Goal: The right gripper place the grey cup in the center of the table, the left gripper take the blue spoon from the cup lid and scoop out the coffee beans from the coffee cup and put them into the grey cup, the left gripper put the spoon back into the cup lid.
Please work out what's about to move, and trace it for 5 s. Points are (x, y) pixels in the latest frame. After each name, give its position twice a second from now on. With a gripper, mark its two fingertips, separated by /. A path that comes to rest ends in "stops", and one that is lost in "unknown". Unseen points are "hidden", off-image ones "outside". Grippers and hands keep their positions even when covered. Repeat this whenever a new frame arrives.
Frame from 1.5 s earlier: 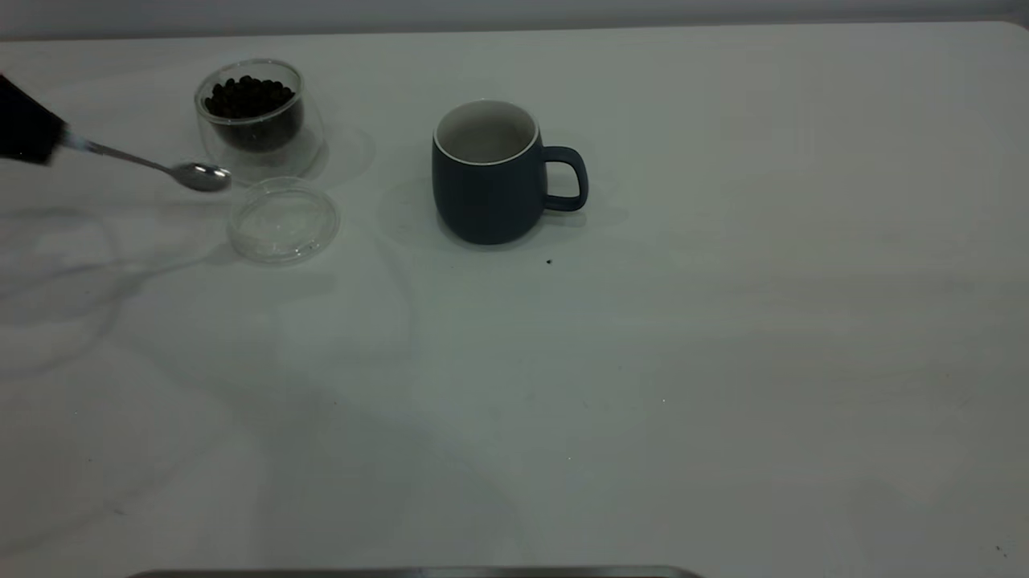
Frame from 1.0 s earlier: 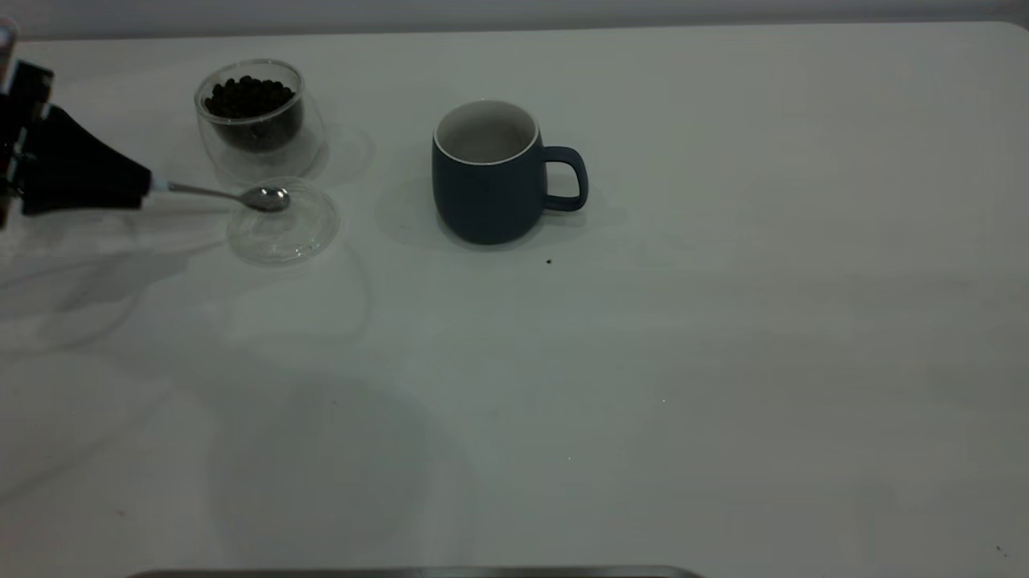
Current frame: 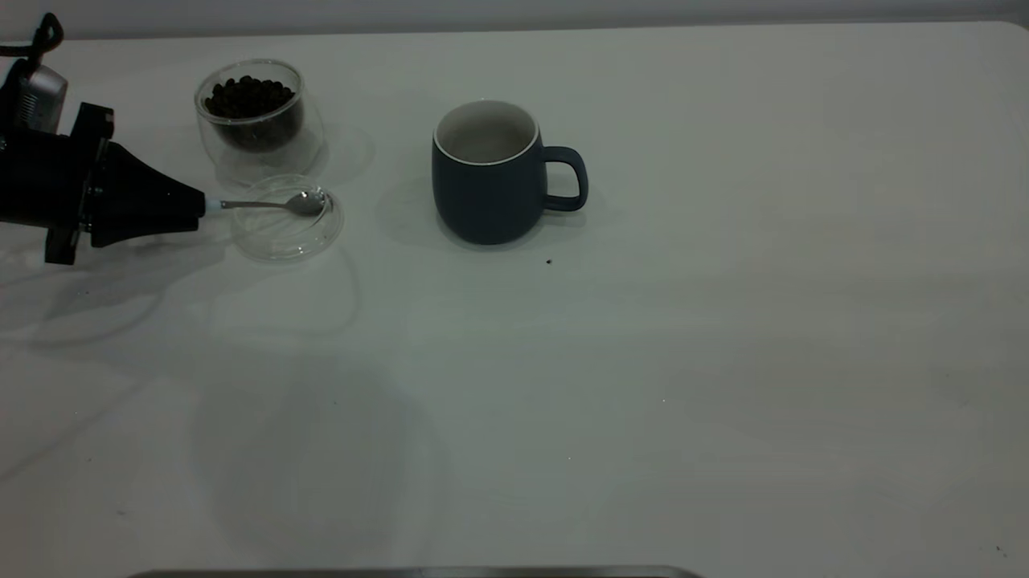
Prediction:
robot's left gripper: (194, 216)/(199, 206) (191, 226)/(205, 192) (179, 227)/(194, 188) (155, 234)/(172, 196) (17, 90)/(9, 37) outside outside outside outside outside outside

